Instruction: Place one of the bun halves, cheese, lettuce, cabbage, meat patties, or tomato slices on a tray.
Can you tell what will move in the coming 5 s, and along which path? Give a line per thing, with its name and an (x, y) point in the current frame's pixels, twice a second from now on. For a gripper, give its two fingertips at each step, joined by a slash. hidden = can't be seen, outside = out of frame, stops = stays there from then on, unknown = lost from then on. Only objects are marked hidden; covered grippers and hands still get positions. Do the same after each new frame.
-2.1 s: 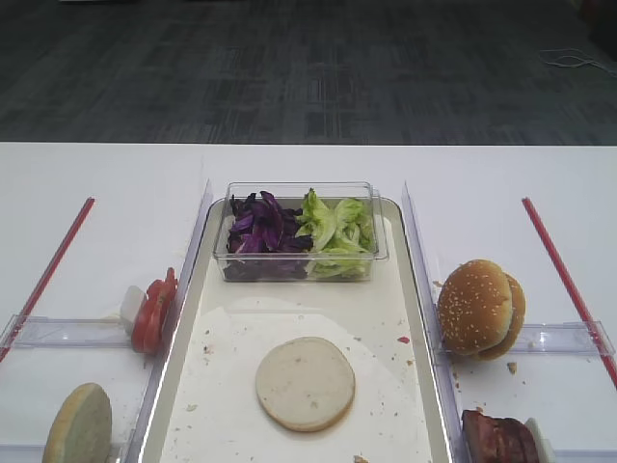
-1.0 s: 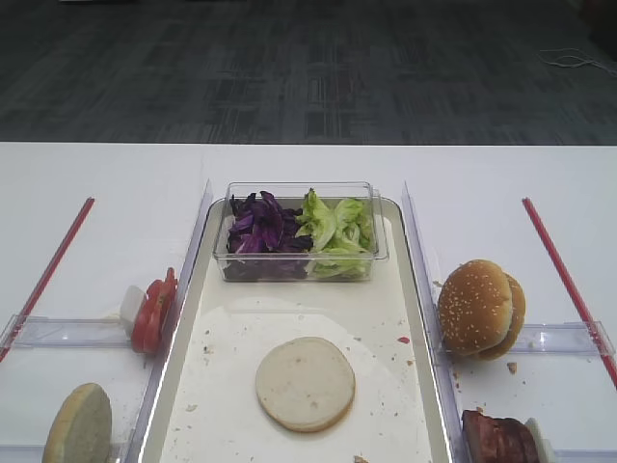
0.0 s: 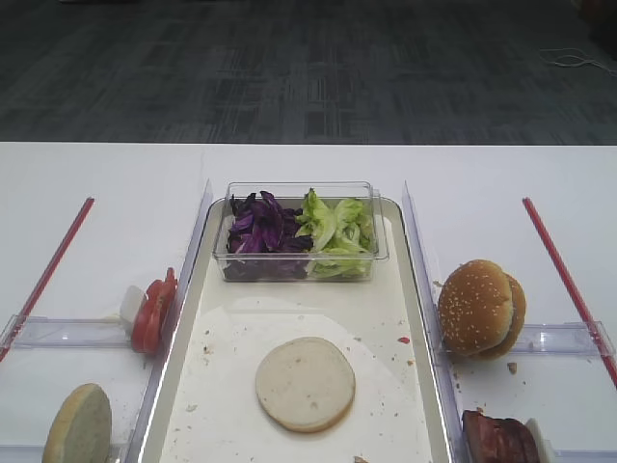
robot's right gripper: outside (562, 73)/(595, 77) (524, 103)/(554, 107) (518, 112)/(547, 116) (502, 126)/(534, 130) (409, 144)/(449, 145) (316, 175)/(355, 174) (301, 210)/(339, 209) (301, 224)/(337, 223) (302, 231)/(331, 230) (306, 234)/(329, 234)

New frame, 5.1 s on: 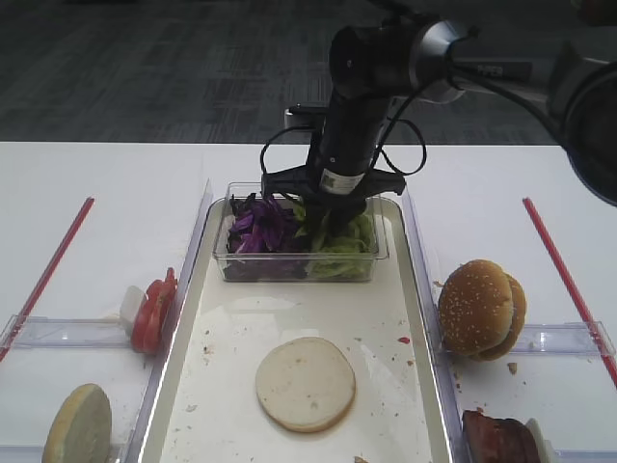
green lettuce leaf: (316, 221) (313, 207) (309, 185) (306, 212) (303, 255) (301, 299) (300, 324) (301, 343) (302, 361) (308, 360) (315, 357)
robot's right gripper: (308, 235)/(327, 234) (319, 223)/(322, 223) (315, 195)/(317, 195) (309, 179)/(312, 179) (342, 222)/(345, 221) (322, 300)/(325, 300) (298, 350)/(302, 349) (302, 371)/(305, 370) (298, 373)/(307, 371) (280, 388)/(334, 372) (281, 372)/(335, 354)

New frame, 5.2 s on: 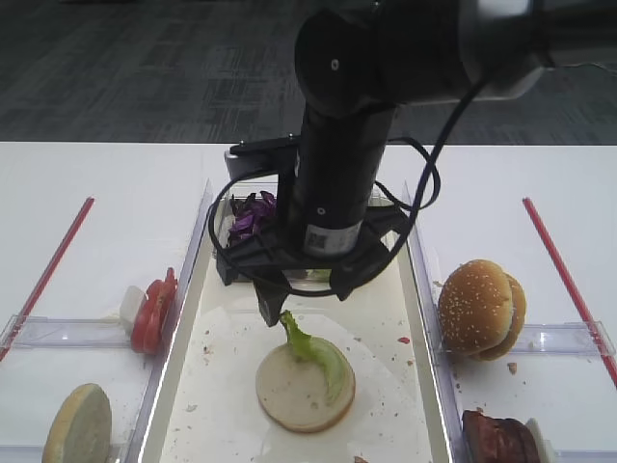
robot's right gripper: (269, 328)/(323, 309) (254, 262)/(309, 244) (299, 226)/(352, 215) (407, 188)/(458, 186) (484, 173)/(536, 175) (487, 174)/(537, 174) (518, 133)/(560, 133) (582, 131)/outside outside outside outside

